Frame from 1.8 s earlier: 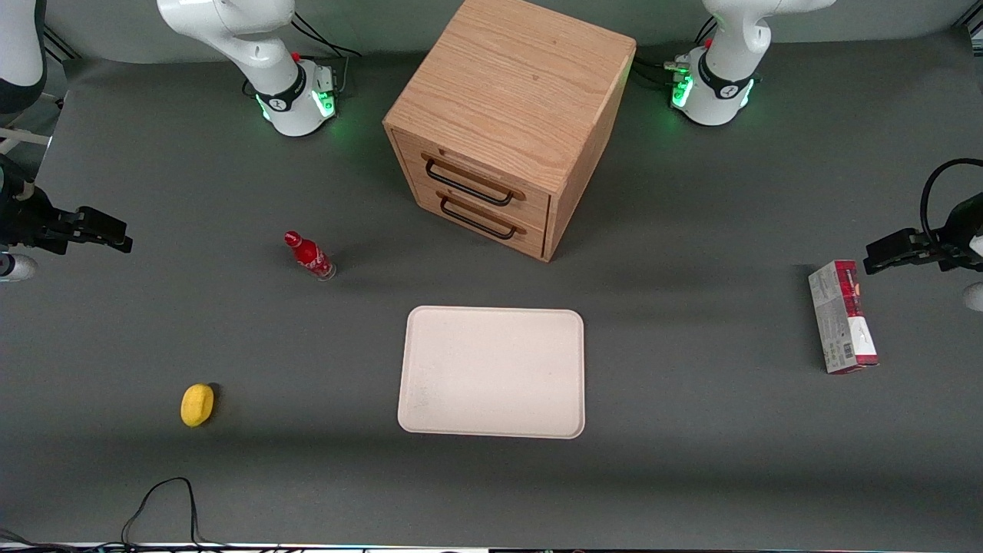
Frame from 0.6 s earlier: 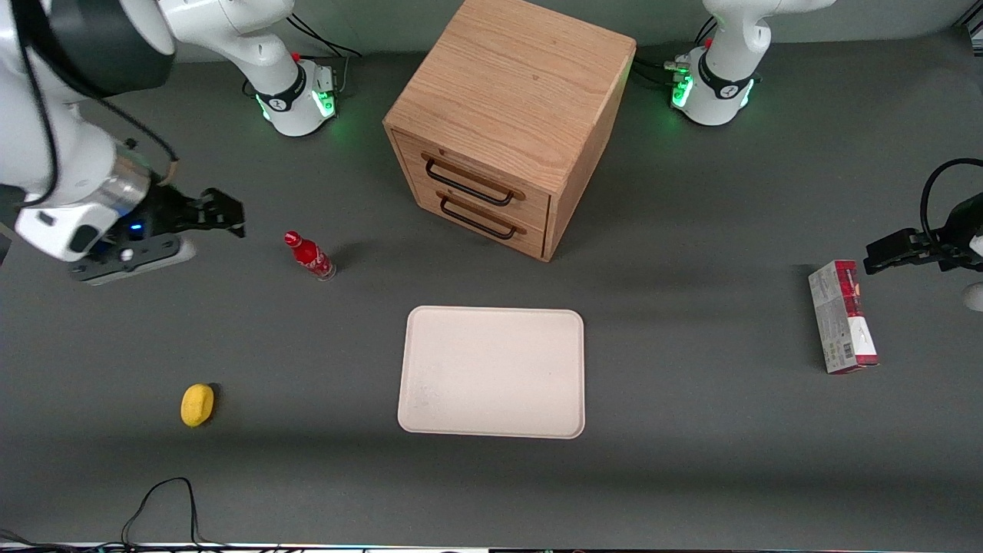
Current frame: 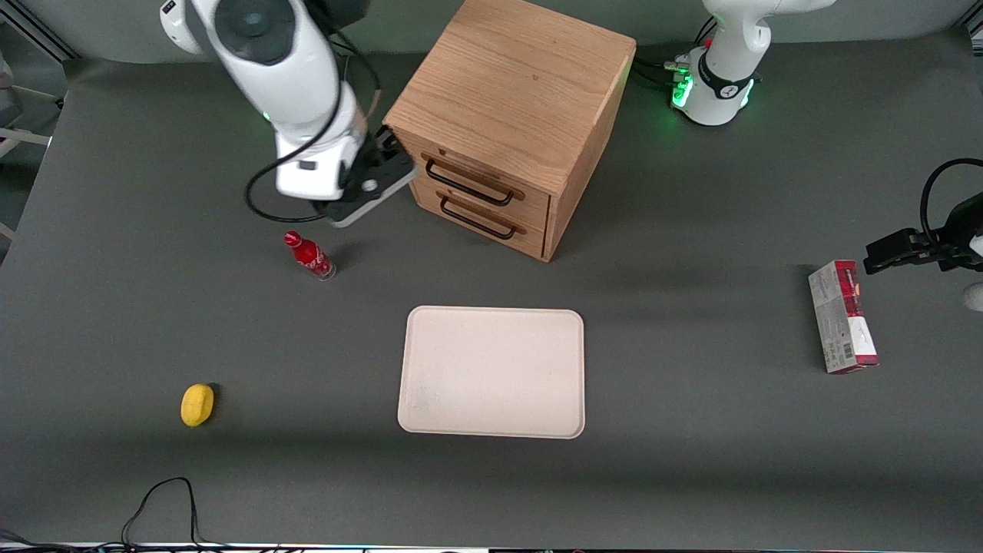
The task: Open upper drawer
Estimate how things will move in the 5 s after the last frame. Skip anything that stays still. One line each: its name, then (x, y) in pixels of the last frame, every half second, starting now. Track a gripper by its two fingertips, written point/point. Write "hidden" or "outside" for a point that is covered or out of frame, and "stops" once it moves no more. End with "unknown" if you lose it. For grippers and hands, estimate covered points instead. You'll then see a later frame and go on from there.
wooden upper drawer with black handle: (501, 129) (501, 129) (501, 129) (501, 129) (501, 129) (501, 129) (501, 129) (500, 130) (492, 145) (480, 166) (469, 187)
gripper: (343, 210)/(390, 177) (407, 189)/(446, 151) (424, 192)/(456, 149) (429, 196)/(455, 150) (435, 215)/(461, 171) (437, 225)/(463, 183) (440, 227)/(464, 186) (443, 231)/(466, 191) (428, 247)/(455, 207) (413, 271)/(441, 231) (400, 296)/(429, 256)

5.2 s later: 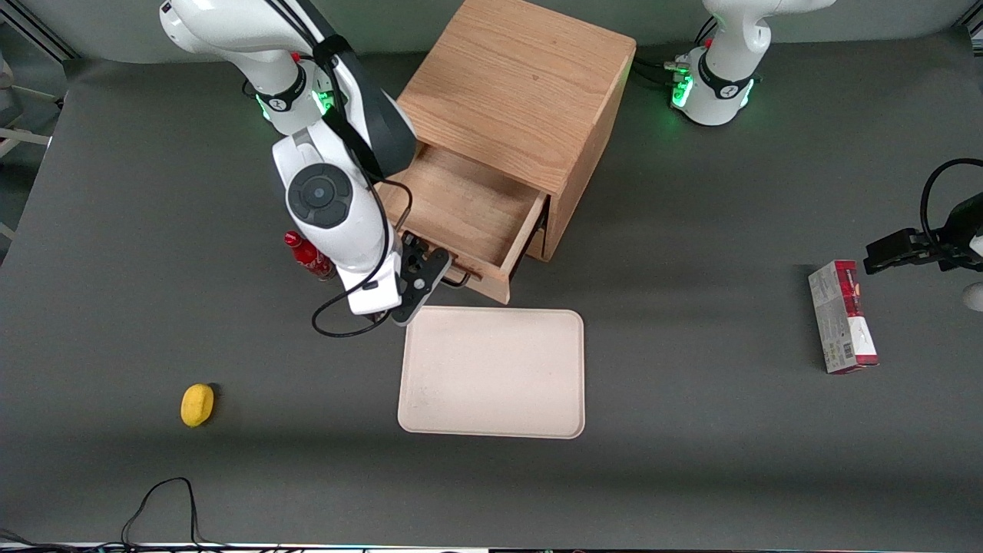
wooden upper drawer with black handle: (462, 200) (453, 214) (445, 228) (438, 241) stops
gripper: (389, 310)/(418, 270) (380, 328)/(409, 287) (366, 345)/(397, 304) (356, 355)/(388, 315) (344, 344)/(379, 299) (254, 307)/(307, 266) (134, 290)/(199, 268) (73, 260)/(133, 247) (64, 259)/(123, 250) stops

